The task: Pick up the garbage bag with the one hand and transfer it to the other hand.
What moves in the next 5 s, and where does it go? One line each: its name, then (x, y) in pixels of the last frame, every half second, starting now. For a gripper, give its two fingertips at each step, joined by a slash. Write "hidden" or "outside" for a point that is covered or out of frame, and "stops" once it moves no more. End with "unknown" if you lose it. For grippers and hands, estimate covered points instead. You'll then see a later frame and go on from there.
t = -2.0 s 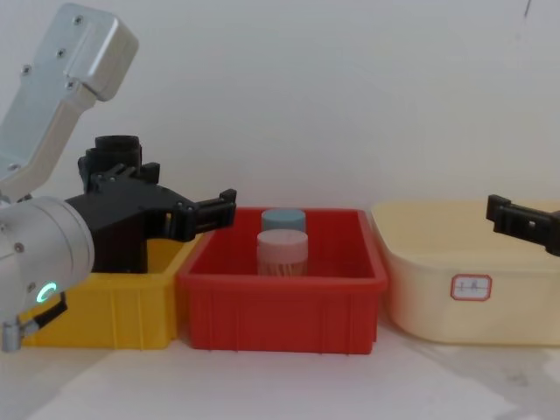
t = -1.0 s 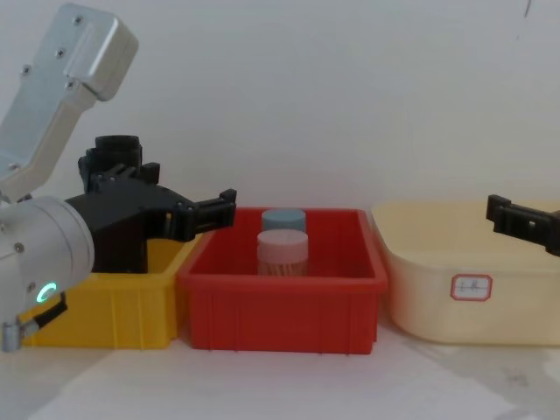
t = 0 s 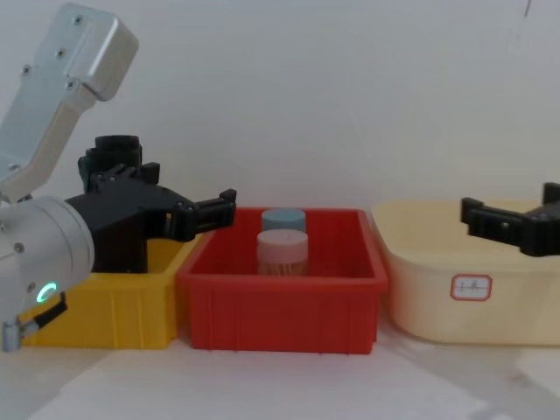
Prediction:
left gripper: (231, 207)/(154, 176) (231, 207)/(154, 176) (227, 188)/(149, 159) (221, 158)/(141, 131) (196, 105)/(117, 84) (159, 87)/(97, 74) (113, 106)/(53, 96) (99, 131)/(36, 118) (85, 156)/(19, 139) (102, 170)/(40, 154) (137, 180)/(77, 164)
right gripper: (466, 212)/(549, 194) (390, 200)/(469, 169) (330, 189)/(399, 160) (281, 179)/(337, 161) (257, 176)/(309, 162) (255, 176)/(307, 163) (251, 169)/(303, 157) (248, 178)/(297, 166) (245, 188)/(290, 174) (245, 196)/(288, 182) (248, 209)/(290, 195)

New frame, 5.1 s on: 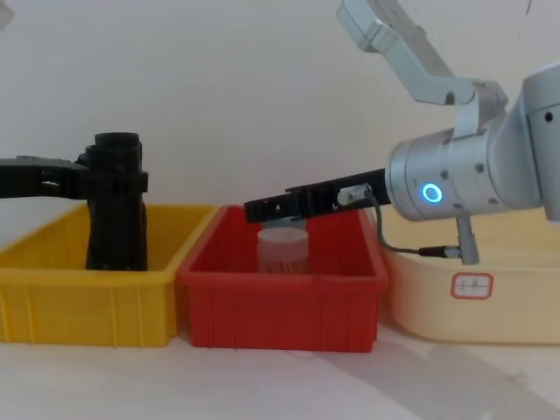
pink-lidded toothpick jar: (283, 271) (283, 271) (283, 271) (283, 271) (283, 271) (283, 271) (285, 263) (296, 234) (346, 158) (406, 93) (492, 102)
left gripper: (143, 182)/(84, 166) (155, 190)/(95, 172) (162, 195)/(103, 176) (164, 196)/(105, 177) (162, 196)/(109, 178) (156, 194)/(119, 181) (151, 192)/(127, 184) stops
right gripper: (249, 212)/(291, 198) (251, 225)/(292, 210) (252, 239)/(292, 224) (252, 250)/(290, 234) (252, 257)/(288, 241) (255, 259)/(284, 245) (259, 251)/(281, 241) (270, 223)/(291, 215) (318, 147)/(340, 141) (375, 83)/(398, 80) (459, 96)/(478, 93)

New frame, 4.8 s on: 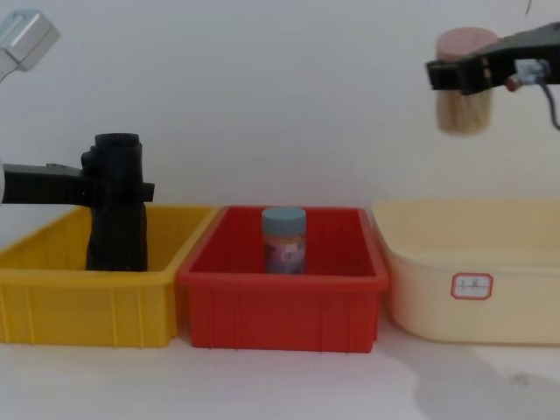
black garbage bag roll: (116, 235) (116, 235) (116, 235) (116, 233) (118, 203) (128, 116) (147, 65) (161, 72) (183, 83) (215, 87) (229, 90)
pink-lidded toothpick jar: (466, 81) (533, 134) (544, 252) (546, 252) stops
left gripper: (150, 192)/(130, 186) (150, 192)/(130, 186) (150, 192)/(130, 186) (150, 189)/(130, 183) (153, 162)/(133, 155) (163, 75)/(142, 72) (178, 14)/(157, 14) (190, 24)/(169, 23) (210, 37)/(188, 37) (241, 36)/(218, 36) (255, 39)/(231, 39)
right gripper: (432, 73)/(453, 72) (500, 129)/(516, 124) (506, 194)/(534, 186) (505, 212)/(534, 202) (504, 223)/(534, 212) (499, 219)/(536, 206) (480, 190)/(544, 172) (447, 156)/(506, 136) (393, 135)/(446, 112) (351, 127)/(401, 102) (340, 139)/(390, 115)

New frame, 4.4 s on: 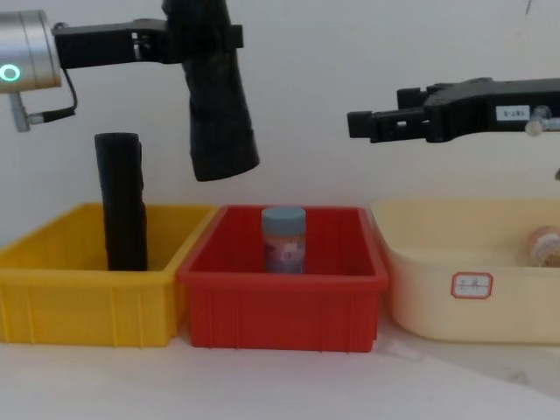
black garbage bag roll: (213, 87) (226, 89) (240, 92) (250, 94) stops
left gripper: (238, 36)/(215, 36) (252, 38)/(229, 38) (266, 41)/(242, 41) (277, 43)/(253, 43) stops
right gripper: (353, 124)/(403, 100) (342, 136)/(392, 112) (330, 149)/(381, 125) (317, 158)/(368, 135) (292, 152)/(343, 128) (266, 142)/(316, 118) (245, 138)/(296, 115) (228, 137)/(279, 114) (217, 135)/(267, 112) (210, 132)/(259, 111) (206, 129)/(250, 111)

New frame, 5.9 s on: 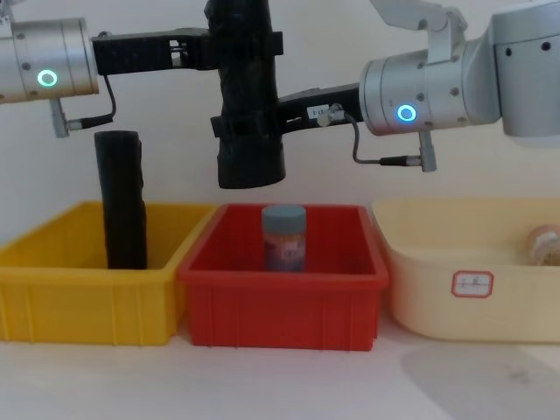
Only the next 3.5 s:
black garbage bag roll: (248, 93) (250, 92) (287, 88) (358, 90) (440, 98) (513, 200) (533, 233) (541, 242)
right gripper: (215, 126)/(236, 118) (219, 125)/(239, 118) (258, 122)/(277, 115) (330, 123)/(348, 116) (409, 128)/(425, 122) (483, 141)/(504, 135) (514, 151)/(536, 144) (536, 159)/(556, 152)

